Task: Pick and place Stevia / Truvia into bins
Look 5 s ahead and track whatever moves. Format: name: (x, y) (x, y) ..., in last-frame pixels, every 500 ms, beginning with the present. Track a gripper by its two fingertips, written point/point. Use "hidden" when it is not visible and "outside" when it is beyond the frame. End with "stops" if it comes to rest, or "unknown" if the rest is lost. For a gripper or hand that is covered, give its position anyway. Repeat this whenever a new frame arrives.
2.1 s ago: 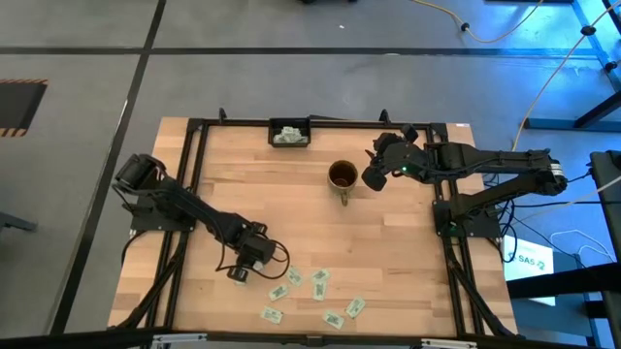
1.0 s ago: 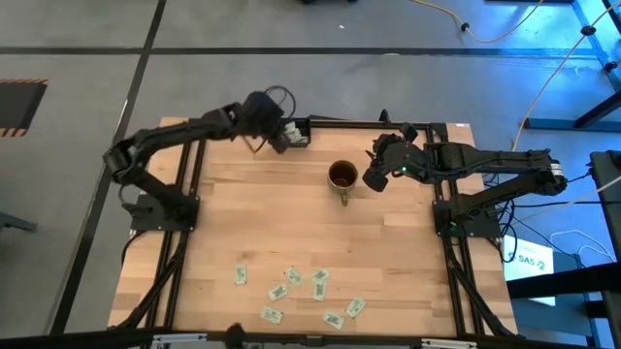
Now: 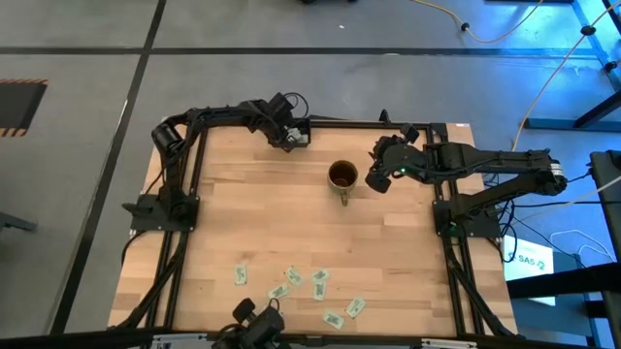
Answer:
green sweetener packet: (240, 274) (240, 274) (240, 274) (240, 274) (240, 274) (240, 274) (240, 274) (261, 235) (283, 196) (291, 149) (292, 130)
robot's left gripper: (283, 138)/(284, 139) (285, 126)/(289, 129) (283, 171)/(282, 177) (254, 223)/(252, 228) (246, 255)/(243, 260) (246, 263)/(243, 268) (242, 264)/(239, 269) (242, 266)/(242, 266) (276, 221)/(276, 222) (286, 142)/(286, 142) (289, 132)/(289, 132)

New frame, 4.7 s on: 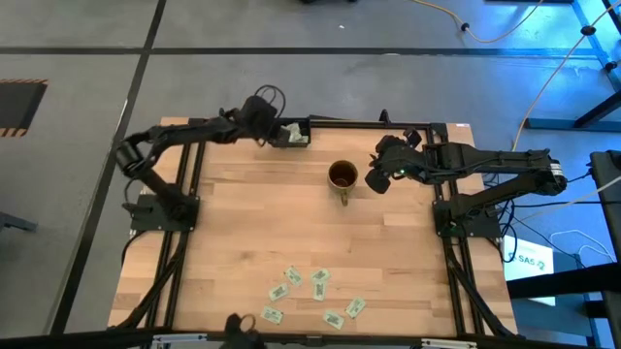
green sweetener packet: (294, 276) (294, 276) (294, 276) (294, 276) (294, 276) (294, 277) (295, 277) (295, 277) (295, 272) (295, 264) (299, 219)
robot's left gripper: (287, 132)/(287, 132) (290, 133)/(290, 133) (288, 128)/(290, 130) (298, 153)/(298, 158) (290, 218)/(287, 223) (289, 259)/(285, 264) (293, 270)/(290, 275) (293, 272)/(290, 275) (293, 267)/(291, 269) (290, 256)/(290, 257) (295, 214)/(295, 214)

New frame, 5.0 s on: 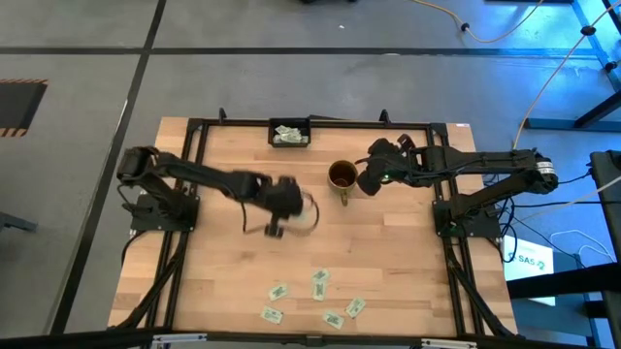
green sweetener packet: (299, 219) (292, 137) stops
green sweetener packet: (278, 292) (278, 292) (278, 292) (278, 292) (278, 292) (278, 292) (278, 292) (278, 292) (278, 292) hidden (289, 219)
robot's left gripper: (295, 214)/(295, 214) (286, 143)/(286, 144) (284, 136)/(284, 136) (281, 133)/(283, 135) (298, 145)/(298, 148) (290, 223)/(286, 230) (291, 275)/(288, 281) (284, 284)/(282, 289) (285, 282)/(285, 284) (283, 282)/(283, 282) (293, 234)/(293, 235)
robot's right gripper: (366, 162)/(374, 154) (363, 175)/(370, 168) (358, 182)/(365, 174) stops

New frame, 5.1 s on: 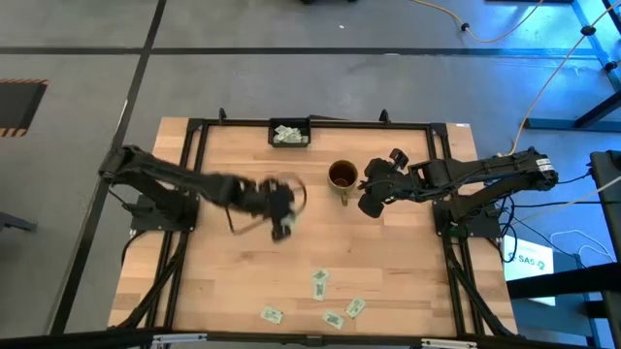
green sweetener packet: (289, 219) (290, 170) (290, 131) stops
robot's left gripper: (293, 214)/(293, 214) (284, 137)/(284, 137) (283, 128)/(283, 128) (282, 128)/(283, 129) (301, 149)/(301, 154) (293, 245)/(290, 252) (280, 299)/(278, 306) (278, 314)/(276, 319) (271, 308)/(270, 312) (269, 308)/(269, 308) (274, 294)/(274, 294)
robot's right gripper: (361, 183)/(367, 173) (360, 181)/(366, 172) (360, 173)/(367, 165) stops

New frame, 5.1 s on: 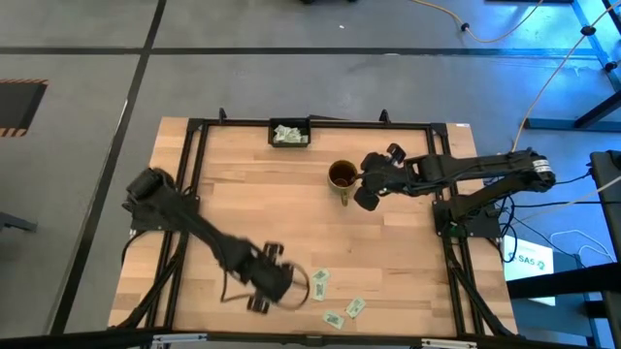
green sweetener packet: hidden (296, 168) (294, 134) stops
green sweetener packet: (320, 276) (320, 276) (320, 276) (320, 276) (320, 276) (320, 276) (320, 276) (320, 276) (319, 276) (317, 276) (315, 256)
robot's left gripper: (278, 284)/(278, 284) (293, 188)/(293, 188) (294, 125)/(294, 126) (289, 131)/(289, 132) (291, 119)/(294, 124) (286, 182)/(286, 187) (302, 241)/(302, 244) (301, 237)/(301, 239) stops
robot's right gripper: (359, 176)/(365, 167) (361, 177)/(367, 168) (359, 176)/(366, 167) (360, 172)/(367, 164) (357, 180)/(363, 172) (338, 232)/(338, 220) (329, 271)/(327, 259) (324, 281)/(322, 274) stops

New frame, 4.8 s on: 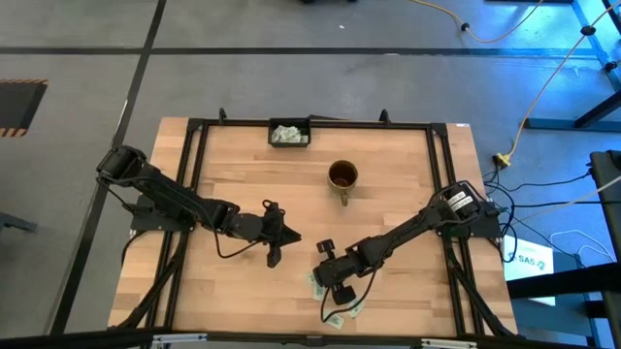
green sweetener packet: (317, 276) (312, 226) (308, 176) (298, 142) (282, 132) stops
robot's left gripper: (301, 237)/(301, 238) (301, 239)/(301, 241) (283, 228)/(283, 230) (277, 206)/(277, 208) (277, 202)/(277, 204) (277, 200)/(277, 202) (277, 200)/(277, 202) (277, 203)/(277, 205) (277, 208)/(277, 210) stops
robot's right gripper: (323, 276)/(322, 276) (324, 266)/(324, 266) (319, 209)/(319, 209) (307, 127)/(307, 127) (295, 125)/(295, 125) (295, 135)/(295, 135) (297, 138)/(299, 134) (299, 167)/(299, 162) (308, 248)/(305, 242) (316, 280)/(314, 275) (329, 280)/(328, 274)

